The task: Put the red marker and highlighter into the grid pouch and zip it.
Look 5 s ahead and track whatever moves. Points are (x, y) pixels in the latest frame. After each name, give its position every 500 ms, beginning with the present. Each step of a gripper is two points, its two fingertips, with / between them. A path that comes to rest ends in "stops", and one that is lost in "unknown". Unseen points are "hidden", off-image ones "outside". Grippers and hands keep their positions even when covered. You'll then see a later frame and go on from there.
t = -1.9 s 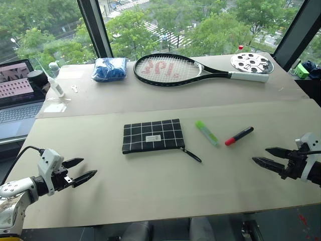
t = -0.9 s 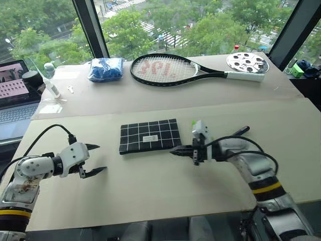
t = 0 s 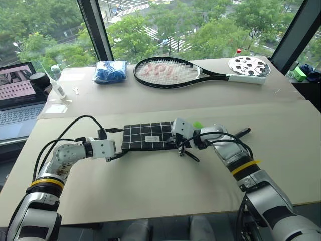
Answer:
black grid pouch: (152, 136) (153, 136) (148, 135) (146, 128) (146, 125) (148, 123) (149, 123) (150, 123) (153, 123) (153, 122) (154, 120)
black marker with red cap: (237, 137) (236, 137) (230, 134) (229, 133) (229, 133) (230, 133) (230, 133) (230, 133) (230, 133) (230, 133) (232, 133)
green highlighter: (205, 134) (204, 134) (199, 132) (198, 132) (198, 132) hidden hidden (198, 132) stops
left gripper: (125, 130)/(128, 151) (133, 140)/(132, 143) (127, 144)/(127, 146) (129, 144)/(131, 146) (132, 142)/(134, 145) (134, 141)/(136, 144) (136, 140)/(138, 143) (138, 139)/(139, 142) (139, 139)/(140, 141) (139, 139)/(141, 141) (141, 136)/(142, 138)
right gripper: (167, 140)/(165, 142) (167, 143)/(164, 145) (175, 105)/(169, 112) (185, 111)/(179, 121) (182, 118)/(175, 129) (177, 125)/(169, 134) (174, 126)/(170, 129) (155, 132)/(153, 134) (144, 144)/(142, 147) (167, 125)/(161, 134) (226, 111)/(213, 117)

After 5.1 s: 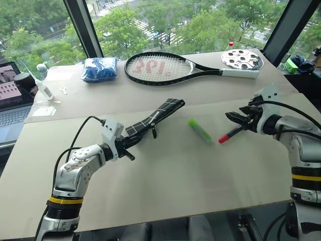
black grid pouch: (155, 119) (161, 119) (162, 119) (162, 119) (160, 118) (159, 119) (161, 121) stops
black marker with red cap: (233, 134) (233, 134) (231, 133) (228, 127) (223, 113) (214, 81) (194, 123) (187, 122) (180, 122) (170, 128) hidden
left gripper: (141, 135)/(142, 138) (148, 137)/(150, 139) (150, 137)/(151, 139) (149, 136)/(151, 139) (147, 136)/(149, 138) (146, 136)/(148, 139) (147, 139)/(149, 141) stops
right gripper: (239, 108)/(225, 113) (249, 119)/(237, 117) (234, 128)/(225, 128) (228, 134)/(220, 136) (231, 123)/(225, 125) (228, 89)/(223, 93) (208, 118)/(208, 125) (201, 116)/(201, 123) (194, 114)/(194, 121) (184, 114)/(184, 124) (187, 100)/(187, 119)

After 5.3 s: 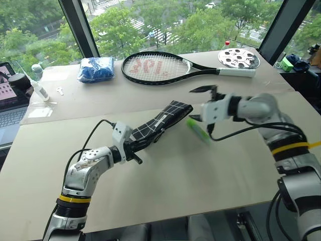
green highlighter: (198, 131) (200, 131) (200, 131) (205, 121) (203, 118) (200, 119) (198, 117) (184, 125) (174, 125) hidden hidden
right gripper: (189, 91)/(188, 116) (205, 119)/(194, 135) (207, 128)/(196, 136) (212, 122)/(203, 127) (210, 118)/(204, 124) (206, 116)/(203, 124) (204, 112)/(203, 122) (186, 118)/(186, 129) (175, 109)/(175, 129) (199, 119)/(194, 134) (172, 131)/(164, 141)

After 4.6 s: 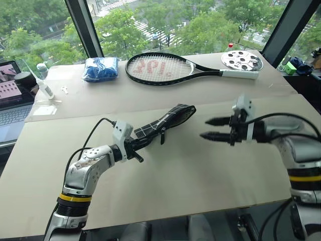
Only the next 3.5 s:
black grid pouch: (166, 123) (168, 122) (168, 122) (168, 123) (168, 123) (173, 129) (178, 136) (181, 138)
left gripper: (150, 139)/(152, 141) (152, 136)/(153, 139) (152, 137)/(154, 139) (153, 137)/(154, 140) (152, 138)/(154, 141) (153, 136)/(158, 144) (154, 134)/(161, 146) (142, 132)/(151, 145)
right gripper: (205, 123)/(200, 135) (164, 134)/(155, 143) (177, 128)/(171, 136) (190, 123)/(186, 128) (198, 119)/(193, 126) (213, 125)/(209, 133) (229, 131)/(225, 140) (238, 133)/(233, 142)

